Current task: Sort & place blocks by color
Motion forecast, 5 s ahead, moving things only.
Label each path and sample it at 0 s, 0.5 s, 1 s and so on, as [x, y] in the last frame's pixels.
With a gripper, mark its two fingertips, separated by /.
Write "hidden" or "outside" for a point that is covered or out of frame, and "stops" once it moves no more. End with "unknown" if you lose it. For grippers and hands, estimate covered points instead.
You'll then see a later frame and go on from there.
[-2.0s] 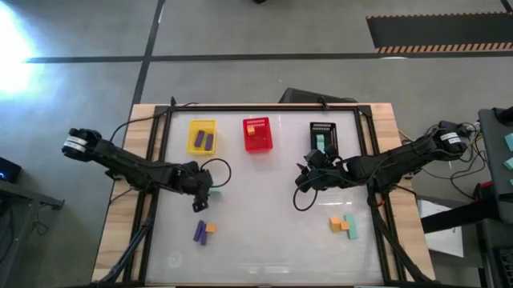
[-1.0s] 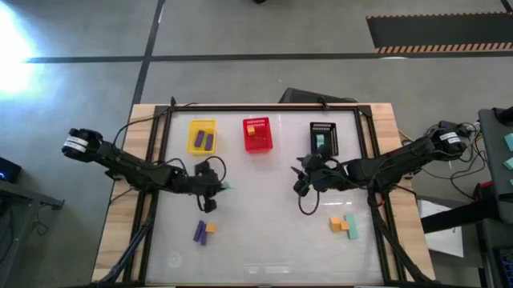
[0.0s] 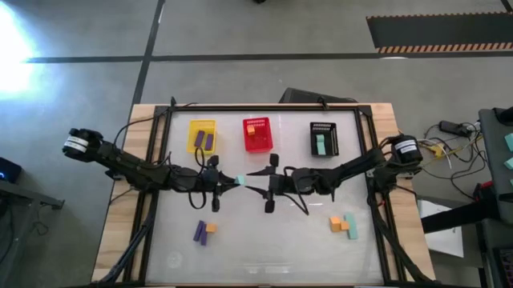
teal rectangular block: [240, 181] [241, 181] [264, 172] [286, 164] [306, 155] [314, 146] [323, 137] stops
robot's left gripper: [240, 183]/[240, 184] [241, 184]/[241, 184] [241, 182]/[241, 185] [237, 178]/[238, 190] [235, 176]/[237, 188] [234, 175]/[237, 186] [231, 183]/[234, 194] [214, 213]/[213, 225] [212, 219]/[211, 231] [211, 223]/[210, 235] [212, 225]/[211, 237]
robot's right gripper: [246, 185]/[247, 176] [238, 182]/[239, 174] [239, 180]/[239, 179] [247, 180]/[247, 180] [318, 126]/[318, 126] [327, 126]/[329, 125] [312, 140]/[316, 137] [299, 154]/[302, 152] stops

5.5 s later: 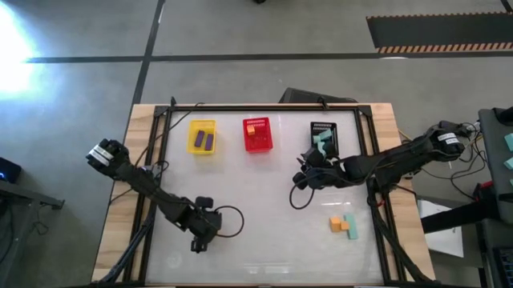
robot's left gripper: [213, 226]/[212, 233] [232, 201]/[231, 207] [251, 188]/[251, 195] [250, 181]/[251, 187] [247, 180]/[246, 184] [251, 183]/[250, 188] [251, 182]/[250, 187] [251, 176]/[251, 188] [233, 164]/[237, 178] [227, 159]/[232, 173] [227, 161]/[232, 175]
robot's right gripper: [298, 158]/[301, 156] [283, 171]/[285, 165] [273, 188]/[274, 176] [257, 195]/[258, 184] [253, 194]/[254, 184] [246, 188]/[248, 178] [246, 187]/[247, 181] [248, 185]/[248, 179] [255, 153]/[256, 148] [260, 121]/[262, 118] [260, 127]/[265, 120]

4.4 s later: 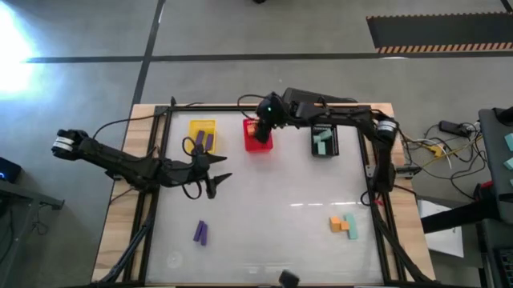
robot's left gripper: [227, 159]/[232, 173] [227, 159]/[232, 172] [229, 181]/[234, 193] [226, 180]/[233, 193] [226, 179]/[232, 192] [218, 168]/[225, 181] [214, 160]/[221, 173] stops
robot's right gripper: [257, 123]/[260, 119] [259, 124]/[264, 117] [263, 161]/[266, 153] [294, 202]/[297, 196] [326, 234]/[334, 227] [333, 233]/[341, 227] [344, 227]/[351, 222] [344, 229]/[351, 224] [341, 227]/[348, 223] stops

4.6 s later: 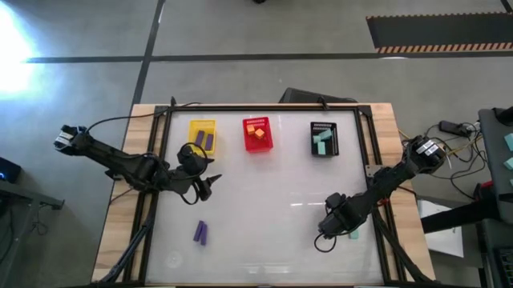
robot's right gripper: [340, 224]/[347, 220] [339, 224]/[348, 219] [338, 222]/[344, 218] [334, 220]/[342, 215] [338, 210]/[339, 210] [326, 220]/[326, 220] [344, 266]/[344, 266] [353, 272]/[356, 271] [346, 267]/[360, 265] [339, 260]/[352, 258] [340, 256]/[349, 255]

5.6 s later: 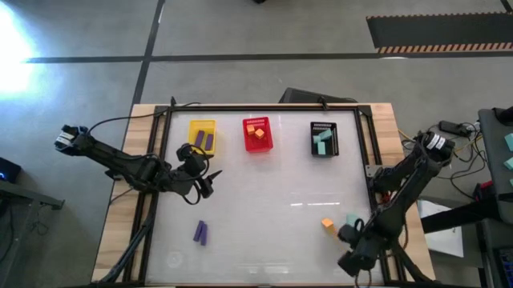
robot's left gripper: [214, 156]/[221, 170] [214, 156]/[221, 170] [214, 156]/[221, 169] [214, 156]/[222, 169] [214, 156]/[221, 169] [214, 156]/[222, 169] [214, 156]/[222, 169] [214, 156]/[222, 169] [215, 156]/[222, 169] [215, 156]/[222, 169] [213, 174]/[221, 185]
robot's right gripper: [354, 266]/[358, 261] [343, 261]/[343, 261] [334, 253]/[334, 253] [337, 250]/[337, 240] [337, 250]/[334, 238] [335, 250]/[333, 243] [301, 231]/[302, 224] [264, 178]/[265, 172] [255, 138]/[257, 133] [254, 139]/[257, 132] [254, 170]/[255, 164]

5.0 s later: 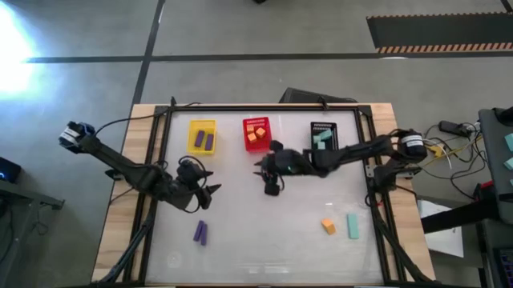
purple rectangular block: [199, 230] [199, 230] hidden hidden hidden hidden hidden hidden hidden [199, 140] [200, 140]
robot's left gripper: [213, 174]/[221, 185] [212, 205]/[218, 214] [186, 224]/[194, 231] [190, 227]/[198, 234] [192, 226]/[200, 233] [192, 225]/[200, 231] [191, 225]/[193, 226] [199, 206]/[200, 208] [203, 155]/[205, 157] [197, 133]/[200, 134] [197, 131]/[203, 136]
robot's right gripper: [254, 170]/[255, 164] [260, 170]/[260, 167] [272, 166]/[272, 164] [272, 166]/[273, 163] [273, 166]/[273, 164] [273, 166]/[273, 164] [274, 167]/[274, 165] [281, 175]/[281, 173] [287, 182]/[287, 180] stops

